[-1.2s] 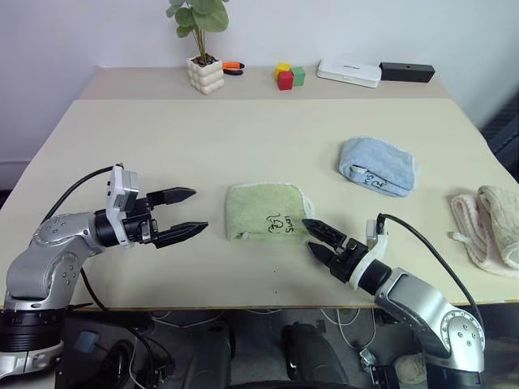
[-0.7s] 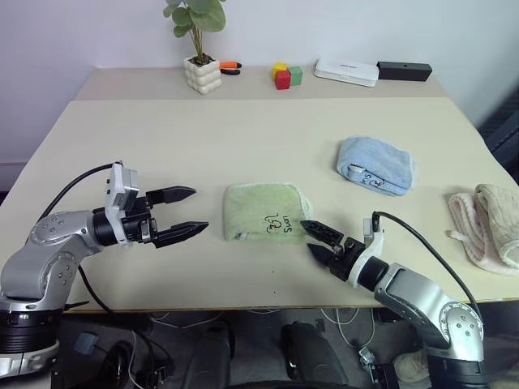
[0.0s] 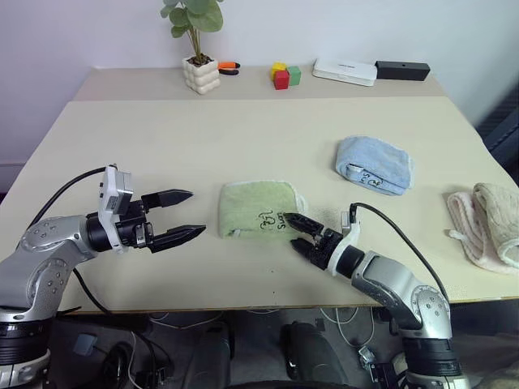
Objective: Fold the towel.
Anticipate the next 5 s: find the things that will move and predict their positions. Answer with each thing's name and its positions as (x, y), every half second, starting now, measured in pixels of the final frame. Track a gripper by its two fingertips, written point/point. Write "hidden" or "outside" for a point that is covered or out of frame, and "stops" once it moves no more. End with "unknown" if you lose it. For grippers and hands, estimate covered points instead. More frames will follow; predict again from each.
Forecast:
folded green towel: (262, 210) (263, 206) (264, 199) (268, 202) (271, 205) (273, 205) (276, 205) (277, 205) (285, 203) (275, 194) (193, 185)
left gripper: (193, 194)/(206, 227) (191, 192)/(204, 224) (187, 188)/(202, 219) (184, 187)/(200, 209) (181, 187)/(198, 200) (197, 195)/(207, 187) (221, 207)/(225, 185) (235, 209)/(242, 189) (252, 203)/(257, 191) (243, 196)/(247, 187) (167, 196)/(168, 186)
right gripper: (283, 214)/(290, 241) (286, 214)/(291, 227) (289, 202)/(294, 210) (314, 206)/(325, 207) (338, 211)/(357, 203) (336, 189)/(355, 162) (321, 190)/(337, 150) (318, 189)/(335, 150) (317, 188)/(337, 149) (315, 189)/(334, 150) (306, 187)/(322, 149)

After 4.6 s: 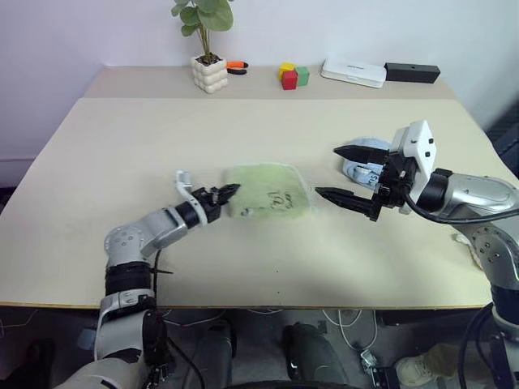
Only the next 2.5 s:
folded green towel: (268, 191) (174, 184) (138, 176) (126, 165) stops
left gripper: (237, 194)/(241, 185) (149, 196)/(149, 186) (115, 189)/(114, 179) (103, 177)/(102, 168) (103, 173)/(104, 156) (171, 202)/(175, 191)
right gripper: (315, 189)/(333, 150) (304, 186)/(319, 149) (300, 186)/(313, 147) (298, 186)/(311, 147) (297, 185)/(311, 147) (301, 169)/(315, 135)

